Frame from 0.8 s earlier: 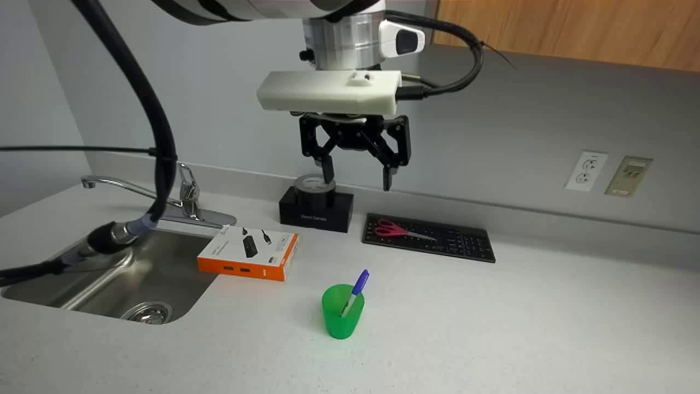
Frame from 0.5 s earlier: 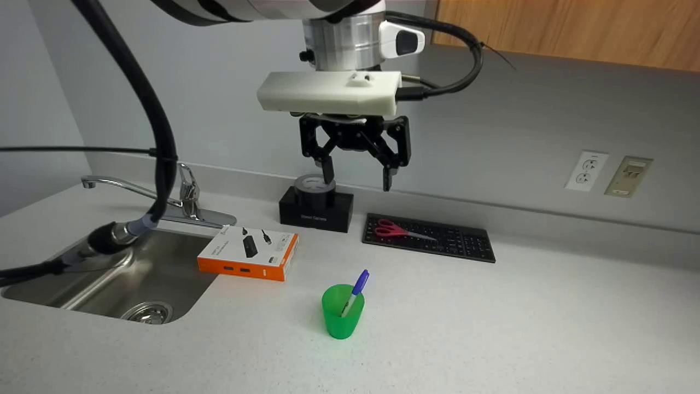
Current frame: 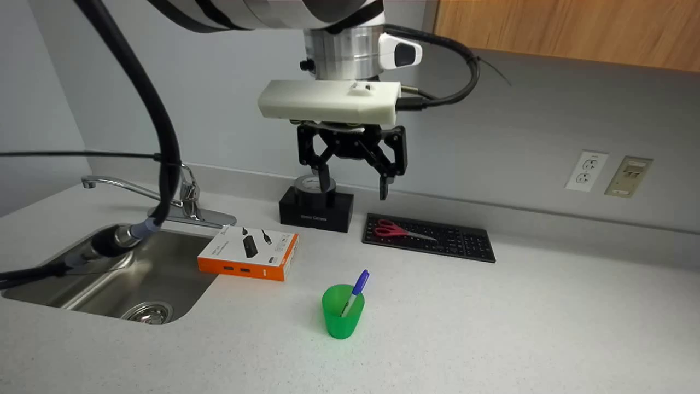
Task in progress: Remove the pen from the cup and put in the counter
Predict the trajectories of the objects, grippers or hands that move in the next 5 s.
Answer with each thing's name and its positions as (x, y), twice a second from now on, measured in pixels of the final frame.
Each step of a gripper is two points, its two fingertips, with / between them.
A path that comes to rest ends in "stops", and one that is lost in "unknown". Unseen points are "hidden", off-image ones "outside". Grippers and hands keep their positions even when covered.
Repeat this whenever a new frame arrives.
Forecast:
marker pen with blue cap: (352, 299) (352, 299) (352, 299) (352, 299) (352, 299) (352, 299) (352, 299) (357, 293) (365, 285) (335, 275) (291, 280)
green plastic cup: (342, 310) (342, 310) (342, 310) (342, 310) (342, 310) (342, 310) (342, 310) (354, 314) (372, 320) (370, 318) (363, 315)
gripper: (384, 197)/(330, 190) (389, 255)/(338, 245) (390, 275)/(341, 264) (388, 285)/(340, 275) (376, 298)/(334, 285) (377, 289)/(337, 273) (378, 290)/(347, 277) (376, 283)/(368, 279) (380, 265)/(374, 262) (350, 244)/(342, 242) (300, 240)/(292, 238)

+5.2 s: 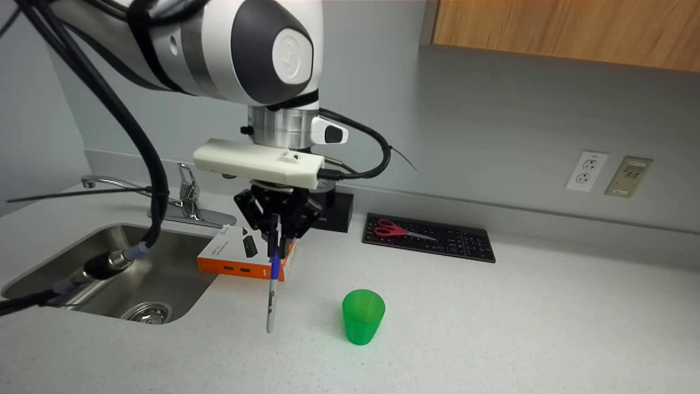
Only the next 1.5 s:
marker pen with blue cap: (273, 291) (263, 336) (267, 342) (269, 341)
gripper: (284, 255)/(276, 253) (272, 306)/(264, 304) (286, 302)/(271, 300) (303, 290)/(264, 284)

